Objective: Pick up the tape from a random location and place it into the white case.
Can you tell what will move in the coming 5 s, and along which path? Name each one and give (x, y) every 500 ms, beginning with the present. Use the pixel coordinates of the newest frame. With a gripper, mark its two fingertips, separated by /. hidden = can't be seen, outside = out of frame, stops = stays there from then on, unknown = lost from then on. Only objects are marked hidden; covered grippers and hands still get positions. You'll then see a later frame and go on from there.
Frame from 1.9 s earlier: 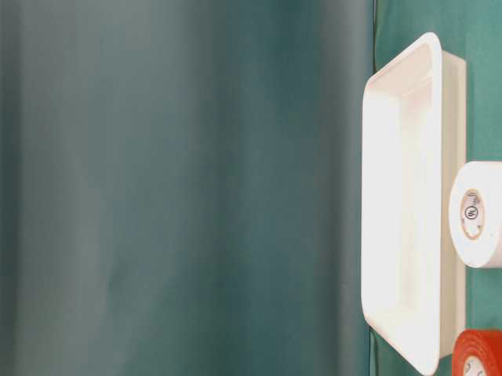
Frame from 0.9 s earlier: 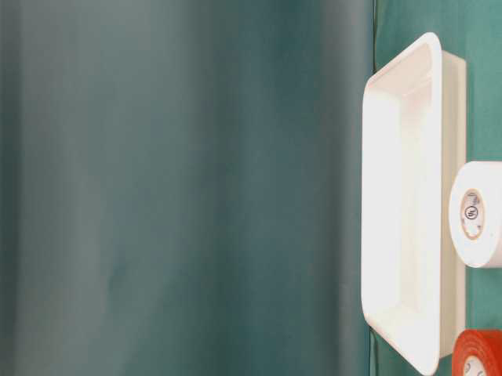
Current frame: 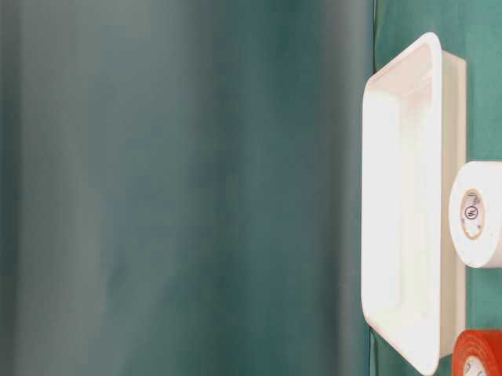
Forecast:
robot's left gripper: outside outside outside (138, 320)/(112, 335) (136, 204)/(118, 192) (142, 191)/(127, 176) (164, 196)/(153, 185) (193, 212)/(186, 206) (226, 223)/(226, 221) (233, 219)/(234, 216) (232, 217)/(239, 226)

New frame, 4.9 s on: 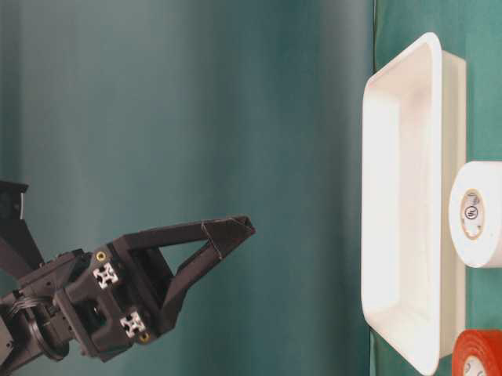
robot's left gripper: (233, 218)/(236, 221) (229, 208)/(255, 254) (229, 208)/(258, 258) (269, 205)/(305, 256) (364, 202)/(420, 261) (427, 204)/(496, 266) (460, 208)/outside (473, 212)/outside (473, 211)/outside (482, 204)/outside (485, 212)/outside

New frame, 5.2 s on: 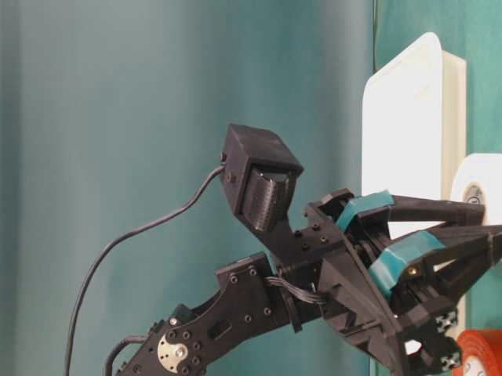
white tape roll: (486, 207) (487, 207) (428, 213) (354, 220) (279, 228) (204, 239) (200, 240) (200, 238) (198, 230) stops
robot's left gripper: (485, 212)/outside (487, 213)/outside (432, 209)/(450, 225) (362, 227)/(377, 245) (252, 237)/(261, 257) (180, 250)/(185, 271) (178, 252)/(183, 273) (178, 251)/(183, 271) (181, 235)/(186, 247) (181, 234)/(185, 242) (181, 234)/(185, 242)

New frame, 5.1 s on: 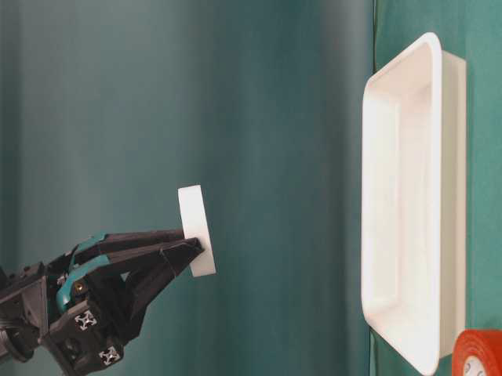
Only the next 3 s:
white tape roll: (197, 231) (209, 228) (312, 217) (376, 221) (398, 225) (399, 226) (423, 229)
robot's left gripper: (181, 234)/(185, 242) (197, 229)/(202, 236) (321, 218)/(330, 225) (371, 226)/(382, 230) (391, 225)/(402, 228) (392, 224)/(403, 228) (378, 219)/(416, 230)

